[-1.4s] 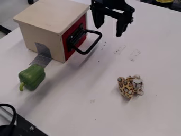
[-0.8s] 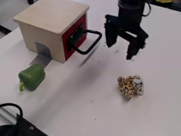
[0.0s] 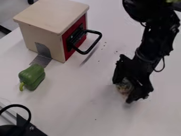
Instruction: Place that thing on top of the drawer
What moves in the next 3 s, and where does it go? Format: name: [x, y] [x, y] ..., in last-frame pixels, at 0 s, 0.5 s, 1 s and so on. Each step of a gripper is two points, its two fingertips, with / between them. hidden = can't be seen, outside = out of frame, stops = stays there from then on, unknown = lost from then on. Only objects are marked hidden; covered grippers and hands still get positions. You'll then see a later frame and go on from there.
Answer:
leopard plush toy: [129, 86] [131, 85] [133, 83] [123, 39] [92, 6] [64, 4] [53, 6]
black robot gripper: [114, 83]/[128, 103] [118, 84]/[129, 97] [123, 84]/[130, 92] [115, 43]/[122, 47] [86, 9]/[93, 10] [60, 8]/[66, 9] [48, 9]/[54, 10]

